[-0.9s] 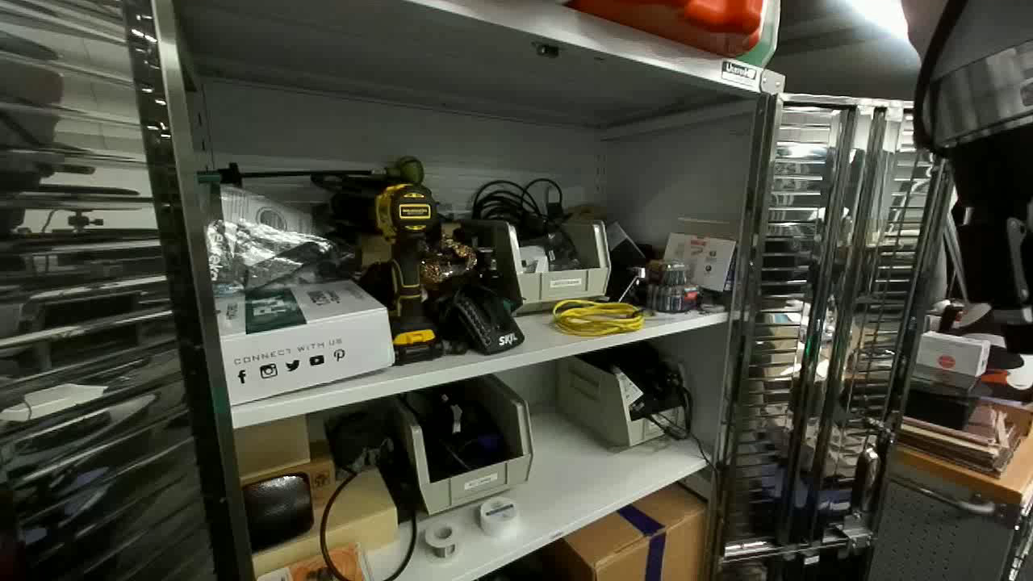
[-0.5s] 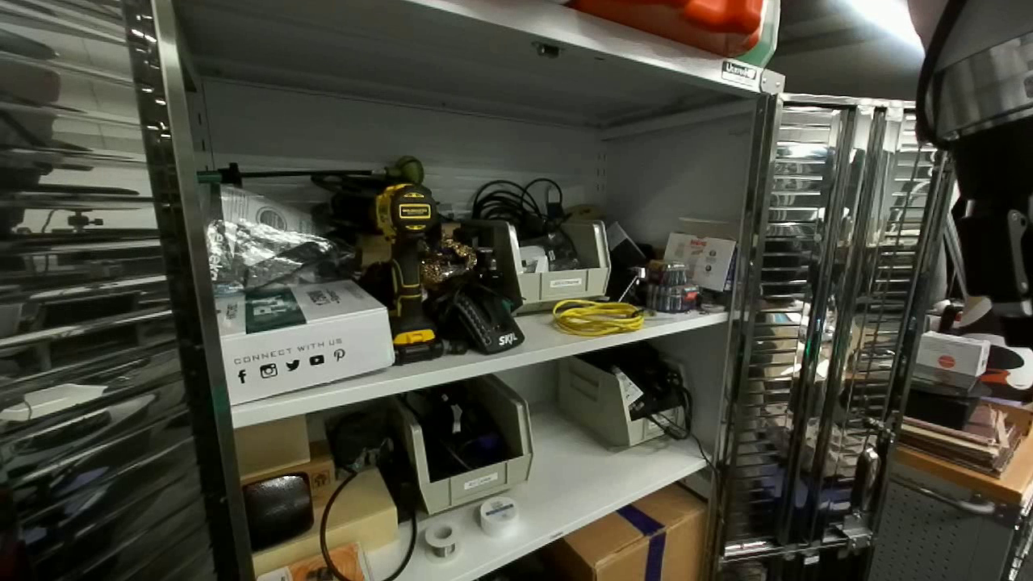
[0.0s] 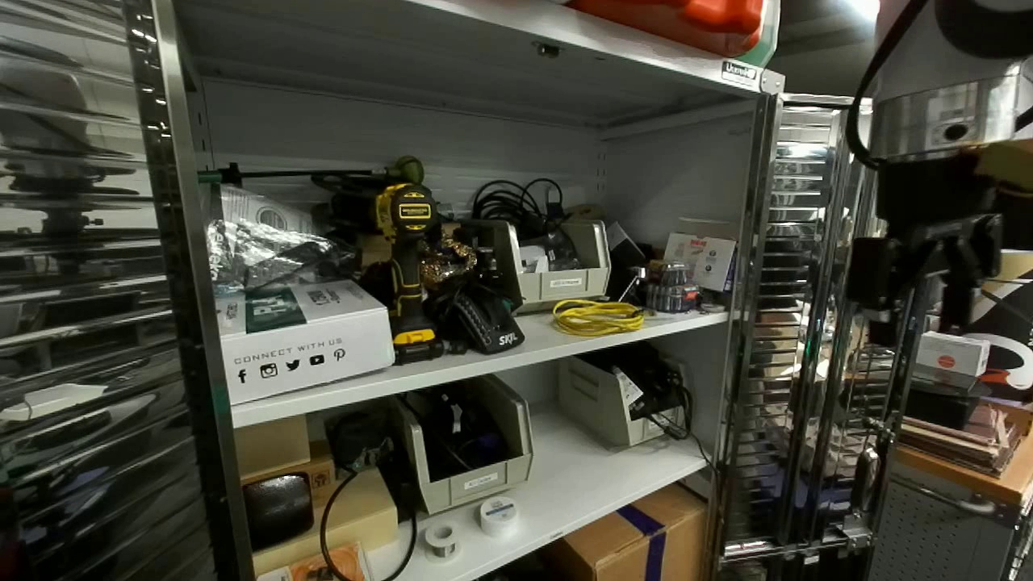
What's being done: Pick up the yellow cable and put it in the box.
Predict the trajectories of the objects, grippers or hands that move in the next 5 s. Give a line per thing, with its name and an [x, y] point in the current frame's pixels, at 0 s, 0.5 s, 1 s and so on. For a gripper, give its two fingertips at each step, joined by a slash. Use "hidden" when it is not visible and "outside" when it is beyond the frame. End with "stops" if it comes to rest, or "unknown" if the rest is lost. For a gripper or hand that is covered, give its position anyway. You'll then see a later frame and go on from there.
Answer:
coiled yellow cable: [597, 318] [597, 318] [597, 318] [597, 318] [597, 318] [599, 318] [600, 284] [602, 243] [603, 201] [560, 208] [541, 232]
gripper: [949, 326]/[883, 345] [802, 351]/[732, 349] [703, 314]/[644, 300] [664, 311]/[617, 293] [655, 323]/[613, 306] [642, 332]/[624, 326] [652, 321]/[646, 320] [679, 249]/[674, 247] [654, 202]/[650, 199] [596, 222]/[594, 219] [569, 223]/[562, 213]

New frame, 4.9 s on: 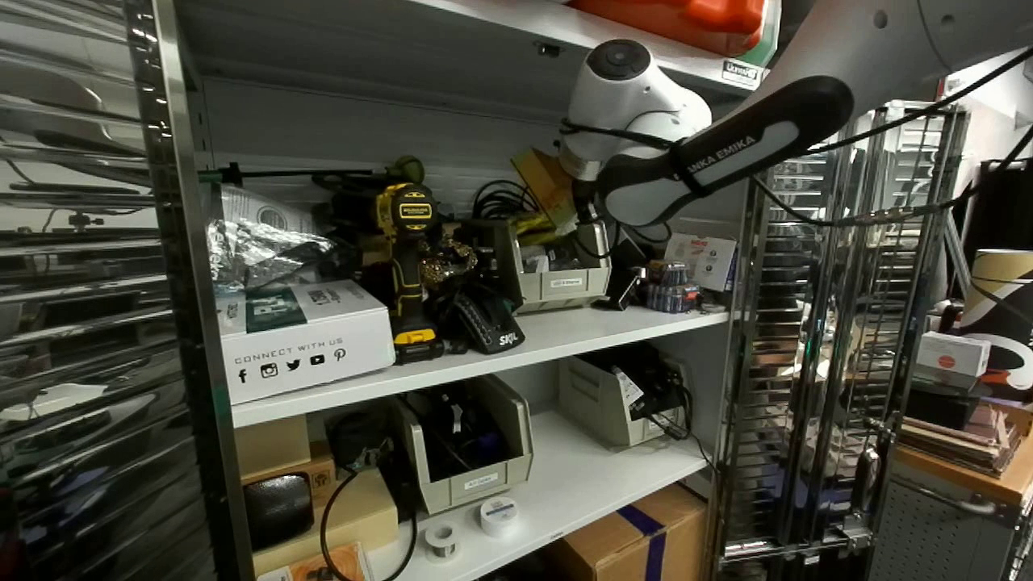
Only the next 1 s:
coiled yellow cable: [541, 229] [547, 249] [548, 250]
gripper: [569, 221]/[564, 213] [574, 236]/[555, 208] [622, 278]/[582, 252]

